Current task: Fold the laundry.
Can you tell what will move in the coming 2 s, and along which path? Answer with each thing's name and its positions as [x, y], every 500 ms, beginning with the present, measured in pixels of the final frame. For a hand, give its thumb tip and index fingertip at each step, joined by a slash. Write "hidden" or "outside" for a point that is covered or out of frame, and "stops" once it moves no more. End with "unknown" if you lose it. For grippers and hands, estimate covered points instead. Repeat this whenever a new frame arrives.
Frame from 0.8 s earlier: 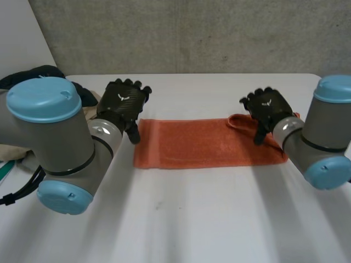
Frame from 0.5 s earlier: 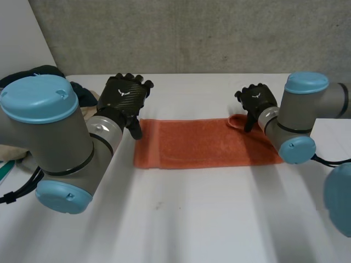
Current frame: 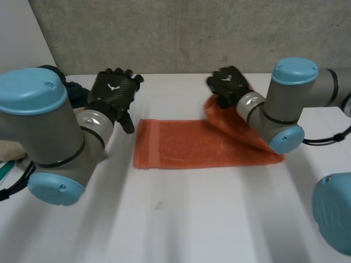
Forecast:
orange towel: [211, 138] [197, 144] [185, 148] [183, 146] [183, 145]
left robot hand: [130, 131]/[139, 81] [130, 137]/[140, 86] [148, 157]/[163, 110] [134, 136]/[138, 102] [133, 152]/[142, 109]
right robot hand: [221, 105]/[212, 90] [221, 131]/[210, 101] [230, 165]/[217, 125] [232, 174]/[217, 138] [239, 160]/[230, 142]

